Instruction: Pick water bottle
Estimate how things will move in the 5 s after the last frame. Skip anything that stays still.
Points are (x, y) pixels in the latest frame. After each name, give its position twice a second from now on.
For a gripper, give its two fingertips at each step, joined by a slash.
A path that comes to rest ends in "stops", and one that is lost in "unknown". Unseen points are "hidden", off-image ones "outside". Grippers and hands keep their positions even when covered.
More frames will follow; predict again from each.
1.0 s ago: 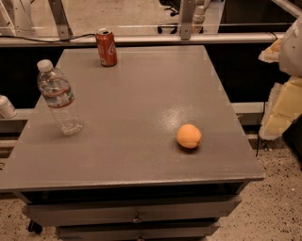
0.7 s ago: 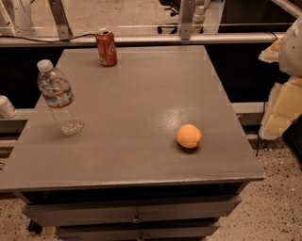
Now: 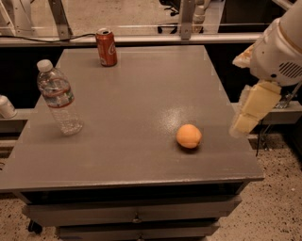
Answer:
robot gripper: (235, 134)/(234, 63) (205, 133)/(208, 67) (171, 140)/(177, 74) (162, 141)/(170, 76) (141, 140)/(151, 76) (114, 138)/(128, 77) (87, 135)/(105, 77) (70, 131)/(95, 76) (54, 127)/(84, 76) (45, 120)/(71, 82) (47, 114)/(69, 83)

